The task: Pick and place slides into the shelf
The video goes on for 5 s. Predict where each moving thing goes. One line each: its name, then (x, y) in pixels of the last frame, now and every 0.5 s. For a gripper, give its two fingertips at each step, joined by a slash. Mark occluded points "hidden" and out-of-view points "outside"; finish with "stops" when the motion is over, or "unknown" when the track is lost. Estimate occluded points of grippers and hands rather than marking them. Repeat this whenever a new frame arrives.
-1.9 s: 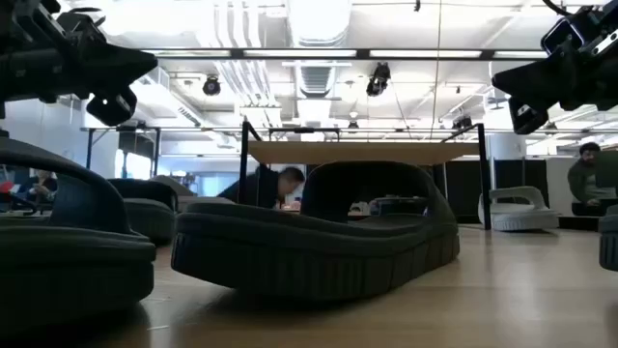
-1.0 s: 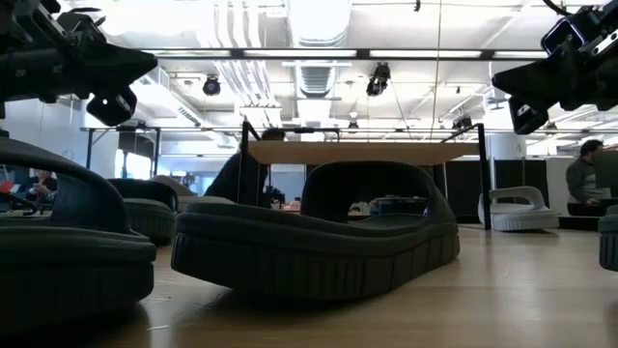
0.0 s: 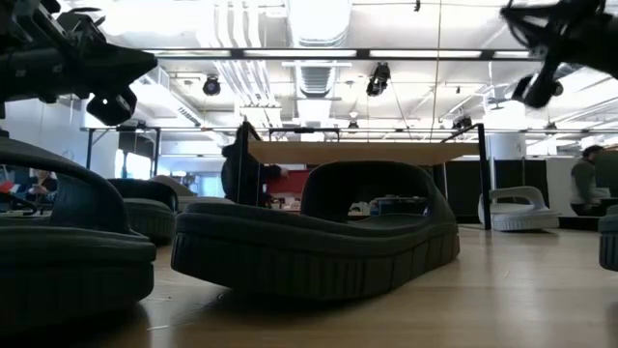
white slide sandal: (519, 210) (519, 210) (519, 210) (519, 210) (519, 210) (519, 210) (519, 210) (519, 210) (517, 209) (518, 208) (521, 197)
robot's left gripper: (149, 66)/(148, 65) (150, 66)/(149, 65) (148, 52)/(147, 50) (148, 52)/(147, 51) (149, 53)/(148, 52) (149, 52)/(148, 50) stops
robot's right gripper: (500, 11)/(500, 11) outside outside (445, 55)/(445, 55) (467, 85)/(467, 85) (495, 102)/(495, 102) (530, 149)/(530, 149) (525, 169)/(539, 177) (513, 191)/(524, 202) (515, 196)/(522, 206) (517, 187)/(517, 187)

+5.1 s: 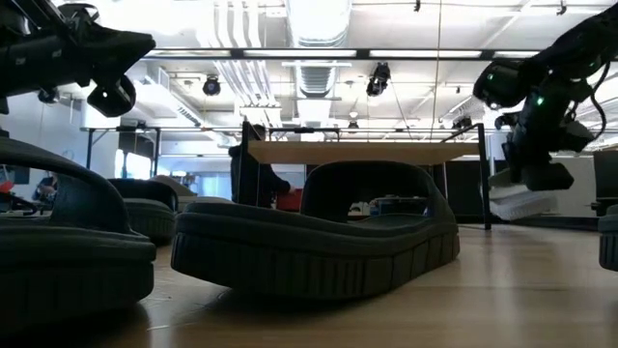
white slide sandal: (521, 194) (550, 130) (467, 111) (427, 116) (437, 130) (439, 130) (433, 130) (432, 130) (432, 130) (429, 130) (414, 129)
robot's right gripper: (514, 180)/(514, 180) (534, 117)/(534, 117) (453, 76)/(453, 76) (416, 116)/(416, 117) (426, 133)/(426, 134) (418, 118)/(428, 128) (417, 95)/(432, 104) (410, 76)/(426, 84) (415, 98)/(415, 98) (431, 121)/(431, 121) (413, 131)/(413, 131)

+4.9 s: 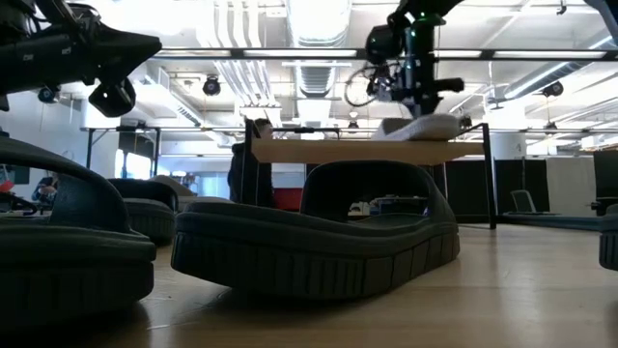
white slide sandal: (416, 130) (408, 129) (408, 129) (409, 129) (424, 130) (440, 128) (442, 129) stops
robot's right gripper: (421, 133)/(421, 133) (398, 85)/(398, 85) (352, 110)/(352, 110) (363, 137)/(363, 137) (386, 137)/(386, 137) (409, 135)/(409, 135) (389, 124)/(389, 124) (393, 136)/(393, 136) (396, 140)/(396, 140) (381, 140)/(381, 140) (391, 154)/(391, 154)

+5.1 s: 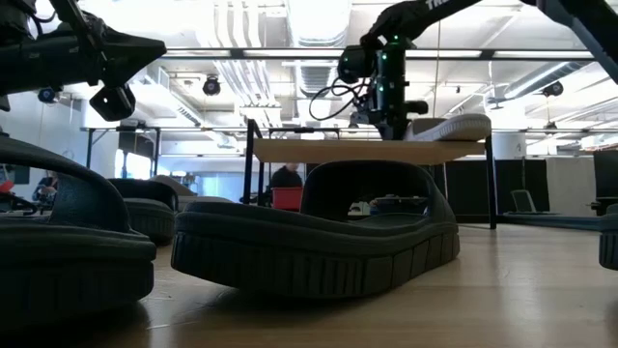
robot's left gripper: (161, 50)/(160, 49) (161, 50)/(160, 49) (160, 44)/(159, 43) (172, 71)/(172, 70) (172, 72)/(172, 70) (171, 72)/(171, 70) (166, 32)/(165, 30) (167, 1)/outside (168, 69)/(171, 62) (154, 140)/(157, 143) (162, 160)/(164, 166)
robot's right gripper: (391, 154)/(391, 154) (383, 144)/(383, 144) (349, 107)/(349, 107) (306, 97)/(306, 97) (267, 139)/(267, 139) (262, 144)/(262, 144) (271, 64)/(271, 64) outside outside/(363, 5) outside outside

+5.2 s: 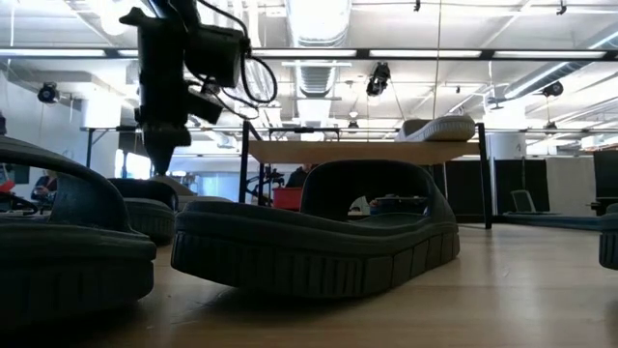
white slide sandal: (185, 201) (180, 200) (171, 201) (152, 174) (165, 98) (259, 59) (337, 85) (370, 113) (380, 125) stops
black slide sandal: (133, 212) (135, 211) (133, 212) (123, 213) (114, 213) stops
robot's left gripper: (165, 163)/(167, 170) (157, 179)/(157, 187) (143, 183)/(143, 184) (132, 155)/(132, 155) (165, 73)/(165, 73) (255, 19)/(255, 19) (330, 51)/(330, 51) (353, 82)/(353, 82) (357, 104)/(357, 104) (352, 107)/(359, 113) (347, 89)/(356, 98)
robot's right gripper: outside outside outside outside/(382, 5) outside outside outside outside outside stops

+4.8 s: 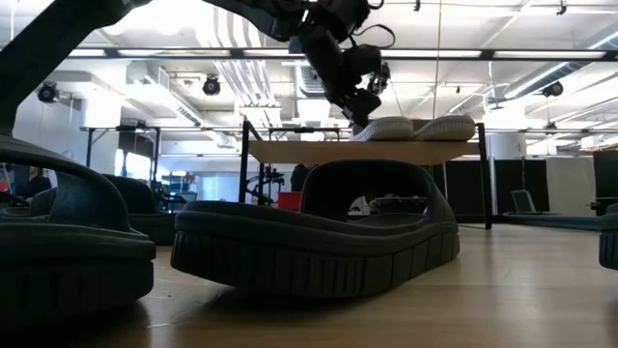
black slide sandal: (612, 240) (612, 240) (612, 240) (612, 240) (612, 240) (612, 240) hidden hidden hidden hidden (465, 99)
robot's left gripper: (348, 102)/(358, 111) (319, 82)/(327, 84) (261, 73)/(263, 62) (218, 53)/(223, 30) (140, 104)/(145, 81) (111, 127)/(115, 105) (117, 148)/(116, 130) (113, 153)/(109, 137) (120, 147)/(117, 131) (121, 149)/(118, 133) (127, 149)/(131, 133)
robot's right gripper: outside outside (410, 13)/(429, 24) (404, 81)/(417, 82) (395, 77)/(402, 82) (483, 34)/(500, 46) outside outside outside outside (441, 118)/(441, 118)

